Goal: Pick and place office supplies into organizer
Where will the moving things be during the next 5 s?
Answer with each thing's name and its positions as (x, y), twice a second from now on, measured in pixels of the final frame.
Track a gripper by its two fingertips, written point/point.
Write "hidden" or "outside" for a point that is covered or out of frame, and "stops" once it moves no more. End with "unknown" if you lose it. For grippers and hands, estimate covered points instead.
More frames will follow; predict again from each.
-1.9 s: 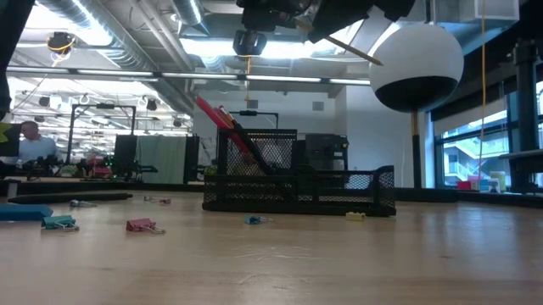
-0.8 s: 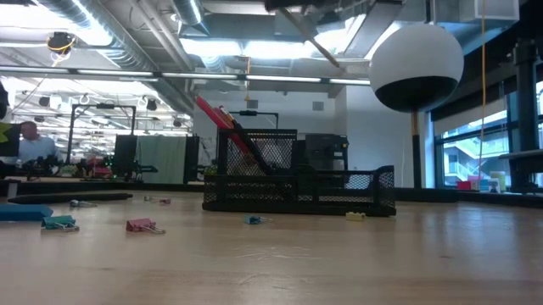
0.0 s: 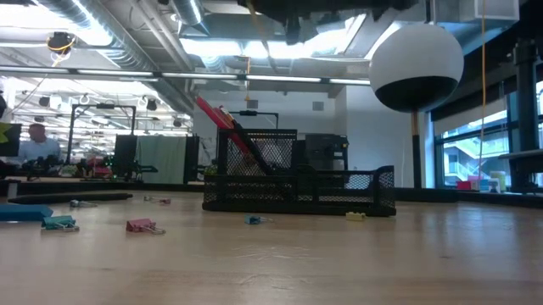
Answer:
yellow pencil: (261, 33) (265, 65) (262, 100) (252, 137) (249, 145) stops
robot's left gripper: outside (204, 2)/outside (206, 3)/outside (206, 4)/outside (206, 4)/outside (206, 3)/outside (187, 51)/(188, 40) (126, 125)/(131, 124) (130, 156)/(137, 156) (118, 185)/(127, 184) (110, 196)/(119, 197)
robot's right gripper: outside (252, 35)/(252, 38) (240, 68)/(241, 70) (235, 103)/(236, 106) (234, 102)/(235, 104) (264, 43)/(265, 48) (303, 59)/(304, 71) (309, 73)/(310, 82) (309, 77)/(311, 85) stops

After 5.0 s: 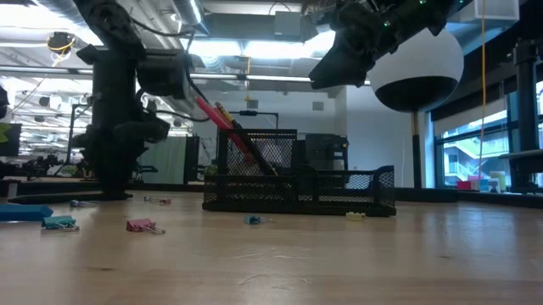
black pen: (70, 198) (69, 198) (67, 194) (68, 184) (108, 121) (202, 43) (266, 10) (265, 38) (268, 46) (273, 39) (274, 33)
robot's left gripper: (110, 196)/(119, 197) (105, 204)/(111, 206) (113, 200)/(116, 201) (109, 187)/(111, 187) (146, 125)/(148, 124) (221, 30)/(223, 27) outside (257, 11)/(258, 6) (268, 29)/(269, 24) (269, 12)/(269, 7) (269, 10)/(270, 5)
robot's right gripper: (310, 78)/(312, 86) (310, 78)/(312, 86) (310, 78)/(312, 86) (310, 79)/(312, 86) (310, 79)/(312, 86) (305, 63)/(305, 74) (304, 50)/(303, 65) (313, 52)/(312, 67) (301, 23)/(300, 41) (295, 4)/(292, 25) (277, 16)/(276, 35)

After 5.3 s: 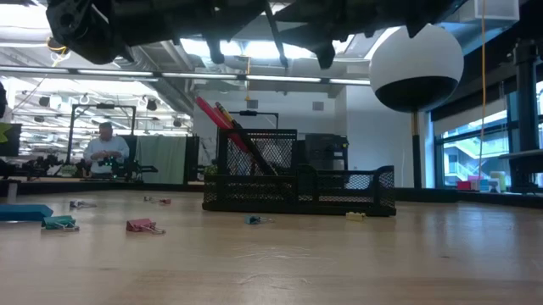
black pen: (275, 30) (275, 29) (275, 29) (275, 29) (275, 29) (269, 48) (261, 72) (254, 97) (254, 119) (257, 129) (258, 138)
robot's left gripper: (268, 2)/outside (267, 3)/outside (267, 2)/outside (267, 2)/outside (267, 4)/outside (267, 4)/outside outside outside stops
robot's right gripper: (276, 17)/(275, 35) (273, 9)/(272, 28) (259, 8)/(260, 26) (260, 20)/(260, 25) (260, 20)/(260, 24) (261, 24)/(261, 28) (259, 41)/(259, 45) (240, 89)/(241, 92) (240, 114)/(241, 117) (244, 129)/(244, 131) (244, 128)/(245, 133)

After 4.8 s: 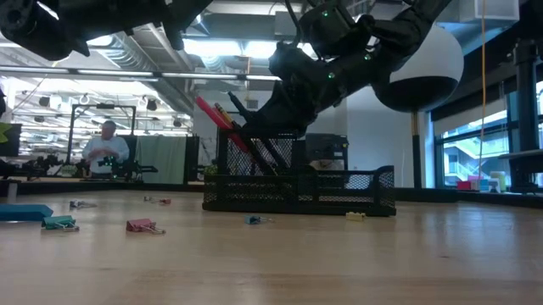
black pen: (258, 131) (259, 147) stops
blue eraser: (20, 213) (20, 213) (20, 213) (20, 213) (20, 213) (20, 213) (20, 213) (20, 213) (48, 189) (121, 128) (194, 68)
robot's left gripper: outside outside outside (201, 27)/(196, 10) (132, 67)/(124, 49) (62, 160)/(54, 154) (28, 211)/(12, 215) (12, 221)/outside (2, 219)/outside (72, 131)/(69, 126) (230, 31)/(231, 21)
robot's right gripper: (244, 129)/(245, 132) (246, 117)/(248, 123) (273, 54)/(273, 62) (289, 70)/(289, 77) (298, 92)/(299, 97) (307, 90)/(308, 94) (308, 93)/(309, 97) (307, 93)/(308, 96) (307, 93)/(308, 96) (307, 92)/(308, 96) (329, 79)/(330, 84)

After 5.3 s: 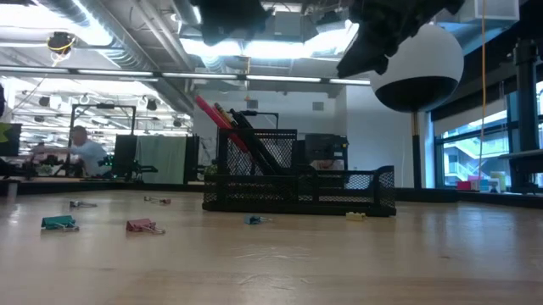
yellow pencil: (249, 145) (249, 145) (247, 144) hidden hidden hidden hidden hidden hidden (224, 147) (224, 147)
black pen: (260, 150) (260, 150) (262, 149) (250, 149) (245, 149) (243, 149) (236, 149) stops
blue eraser: (238, 32) (259, 88) (252, 128) (246, 155) (245, 161) (244, 162) (236, 167) (236, 166) (233, 180) (231, 191) (231, 191)
black mesh desk organizer: (294, 180) (294, 180) (294, 179) (284, 179) (280, 179) (277, 179) (267, 179) stops
robot's left gripper: (264, 30)/(265, 21) (268, 102)/(267, 97) (255, 128)/(253, 125) (250, 161)/(249, 160) (250, 162)/(248, 160) (250, 162)/(250, 162) (240, 167)/(239, 167) (241, 166)/(240, 166) (241, 166)/(240, 166) (249, 134)/(247, 129) (173, 82)/(169, 71)
robot's right gripper: (338, 69)/(338, 75) (339, 70)/(339, 76) (338, 70)/(339, 77) (338, 70)/(339, 77) (340, 58)/(339, 67) (344, 41)/(340, 53) (342, 39)/(339, 51) (343, 39)/(339, 51) (343, 39)/(339, 51) (343, 39)/(339, 51) (339, 48)/(337, 57)

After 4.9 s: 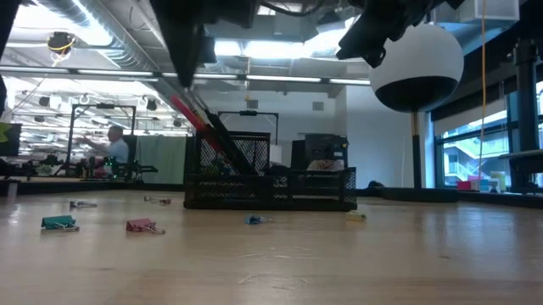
robot's left gripper: (184, 87)/(180, 77) (72, 29)/(55, 3) outside outside outside outside outside outside outside outside outside
robot's right gripper: (340, 45)/(338, 55) (334, 49)/(332, 56) (321, 30)/(321, 39) stops

